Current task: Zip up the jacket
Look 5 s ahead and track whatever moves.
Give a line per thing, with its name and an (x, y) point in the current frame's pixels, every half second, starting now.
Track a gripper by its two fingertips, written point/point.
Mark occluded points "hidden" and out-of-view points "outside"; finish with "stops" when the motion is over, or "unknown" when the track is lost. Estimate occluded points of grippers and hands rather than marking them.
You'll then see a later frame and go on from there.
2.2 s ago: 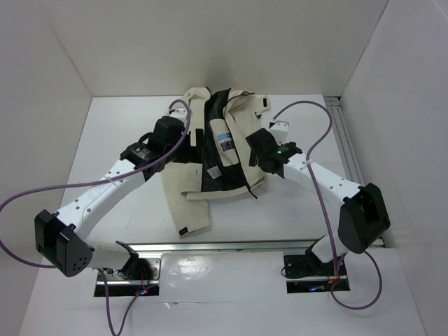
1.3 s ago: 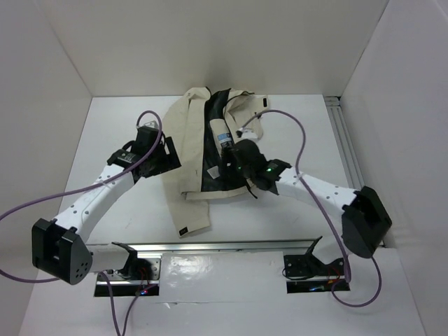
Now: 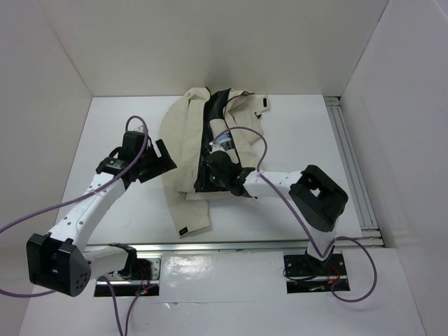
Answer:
robot's left gripper: (157, 174)/(175, 165) (162, 185)/(180, 177) (160, 184)/(179, 176) (159, 184)/(178, 176) (162, 183)/(181, 176) (180, 187)/(196, 184) (194, 187)/(205, 186) (201, 188)/(206, 187) (203, 186)/(205, 186) (203, 186)/(203, 186) (198, 184)/(198, 184)
robot's right gripper: (195, 185)/(199, 185) (194, 184)/(199, 184) (189, 186)/(198, 186) (187, 185)/(193, 185) (196, 185)/(196, 185) (203, 180)/(203, 180) (203, 181)/(203, 181) (206, 180)/(206, 180) (206, 180)/(206, 180) (207, 181)/(212, 180) (248, 174)/(260, 175)

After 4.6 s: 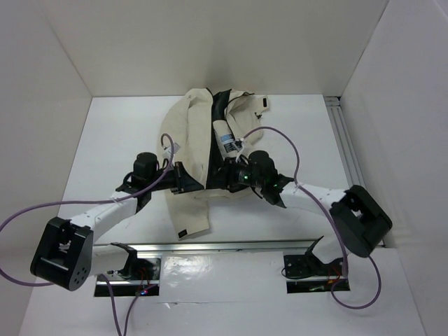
robot's left gripper: (203, 186)/(203, 186) (197, 183)/(197, 183) (196, 183)/(196, 183) (197, 184)/(197, 184) (200, 181)/(200, 181) (203, 182)/(203, 182) (206, 183)/(206, 183) (208, 181)/(208, 181) (209, 173)/(209, 173) stops
robot's right gripper: (208, 180)/(214, 179) (248, 177)/(260, 178) (247, 182)/(257, 182) (253, 179)/(253, 179) (236, 177)/(236, 177) (219, 176)/(219, 176) (221, 171)/(221, 171) stops

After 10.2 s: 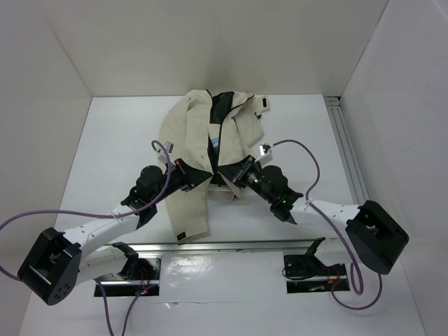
robot's left gripper: (211, 173)/(211, 173) (211, 174)/(211, 174) (211, 175)/(211, 175) (211, 176)/(211, 176) (212, 176)/(212, 176) (216, 181)/(216, 181) (216, 184)/(216, 184) (213, 189)/(219, 187) (210, 191)/(220, 187) (213, 187)/(219, 184) (214, 184)/(221, 180)
robot's right gripper: (218, 167)/(218, 167) (218, 168)/(218, 168) (217, 169)/(217, 169) (217, 169)/(217, 169) (219, 169)/(219, 169) (223, 173)/(223, 173) stops

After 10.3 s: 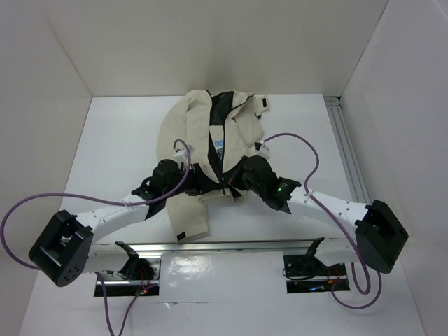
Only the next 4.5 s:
robot's left gripper: (213, 184)/(217, 184) (217, 182)/(217, 182) (219, 182)/(219, 182) (218, 189)/(218, 189) (215, 194)/(215, 194) stops
robot's right gripper: (224, 174)/(224, 174) (225, 174)/(225, 174) (225, 172)/(225, 172) (226, 174)/(230, 175) (227, 189)/(236, 190) (219, 208)/(229, 208) (219, 202)/(224, 202) (220, 199)/(220, 199) (223, 199)/(224, 199) (225, 198)/(226, 198)

